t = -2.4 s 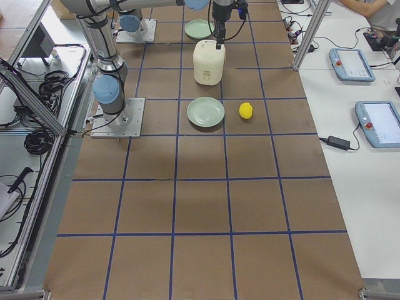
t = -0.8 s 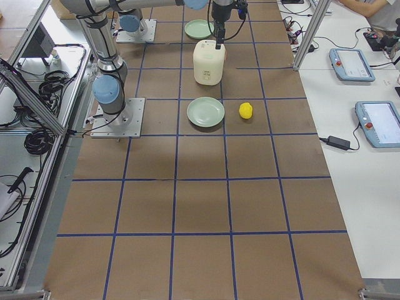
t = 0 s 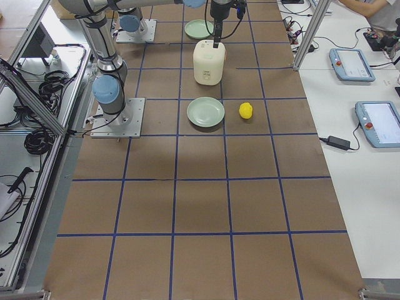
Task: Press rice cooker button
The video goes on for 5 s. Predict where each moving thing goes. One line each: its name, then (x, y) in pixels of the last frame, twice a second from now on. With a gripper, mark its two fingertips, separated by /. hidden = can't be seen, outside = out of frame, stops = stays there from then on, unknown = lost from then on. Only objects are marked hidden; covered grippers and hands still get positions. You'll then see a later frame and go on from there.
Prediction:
black robot gripper: (215, 47)/(216, 47) (212, 48)/(213, 48) (209, 47)/(211, 47) (207, 43)/(209, 43) (205, 37)/(206, 37) (207, 42)/(208, 42) (209, 48)/(210, 47) (210, 51)/(211, 51) (211, 54)/(213, 53) (212, 56)/(213, 55) (210, 57)/(211, 57)

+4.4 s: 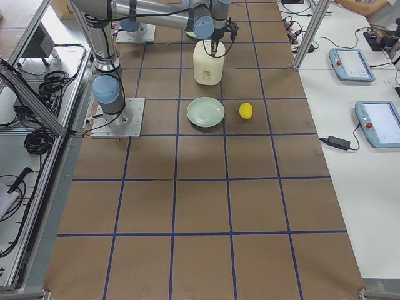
cream rice cooker: (209, 62) (209, 62) (209, 62) (209, 62) (209, 61) (209, 57) (209, 52) stops
black robot gripper: (212, 56)/(214, 55) (210, 57)/(212, 56) (211, 55)/(212, 54) (213, 51)/(214, 51) (215, 47)/(216, 47) (218, 46)/(219, 45) (220, 46)/(221, 45) stops

